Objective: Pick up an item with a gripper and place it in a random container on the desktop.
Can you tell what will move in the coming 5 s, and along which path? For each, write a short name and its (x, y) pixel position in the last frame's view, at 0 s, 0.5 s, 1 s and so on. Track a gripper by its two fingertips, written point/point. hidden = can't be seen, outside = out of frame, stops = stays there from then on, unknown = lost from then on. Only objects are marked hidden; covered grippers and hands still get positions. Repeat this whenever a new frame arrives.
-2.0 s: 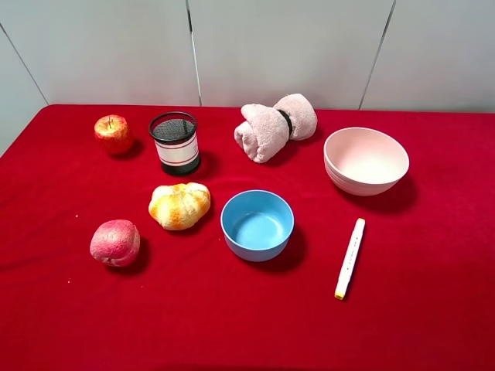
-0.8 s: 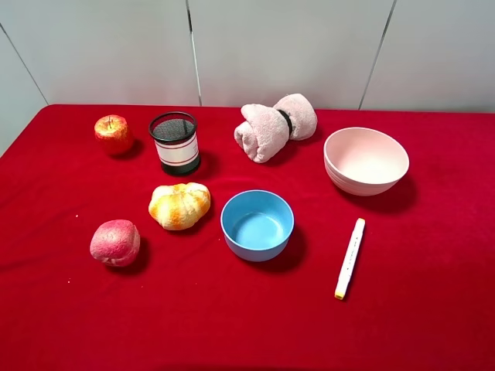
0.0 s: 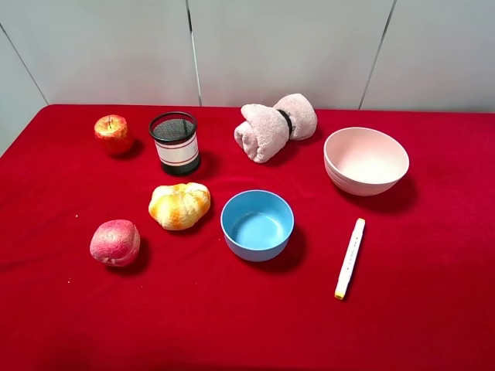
pink peach: (115, 243) (115, 243) (115, 243) (115, 243) (115, 243) (115, 243) (115, 243) (115, 243) (115, 243) (114, 240) (106, 223)
black robot gripper: outside (29, 214)/(23, 210) (77, 235)/(70, 230) (102, 246)/(63, 230) (123, 251)/(65, 230) (134, 253)/(79, 232) (141, 261)/(91, 237) (141, 262)/(98, 238) (138, 260)/(101, 239) (137, 257)/(100, 235) (132, 243)/(90, 220)

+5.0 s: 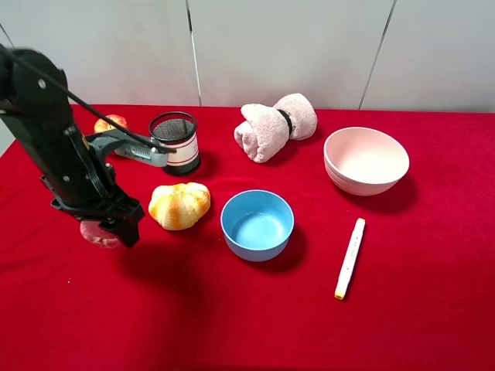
pink peach: (106, 223) (100, 164) (96, 106) (123, 95) (146, 100) (157, 100) (163, 102) (170, 130) (175, 146) stops
black robot gripper: (132, 243)/(90, 220) (129, 185)/(82, 161) (129, 129)/(77, 103) (152, 115)/(107, 92) (168, 118)/(133, 95) (177, 117)/(144, 95) (183, 117)/(150, 95) (185, 119)/(148, 96) (185, 117)/(145, 93) (175, 102)/(128, 79) (163, 69)/(109, 50)

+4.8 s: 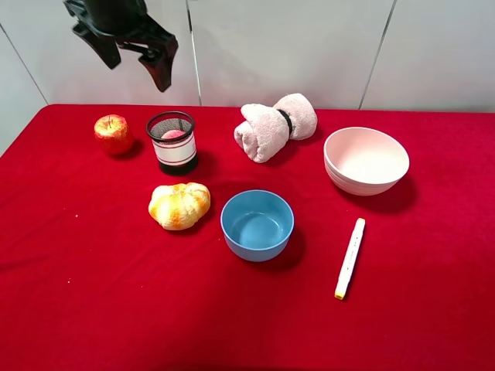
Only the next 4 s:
black robot gripper: (165, 89)/(114, 66) (160, 40)/(102, 24) (129, 55)/(65, 40) (71, 105)/(20, 84) outside outside outside outside outside

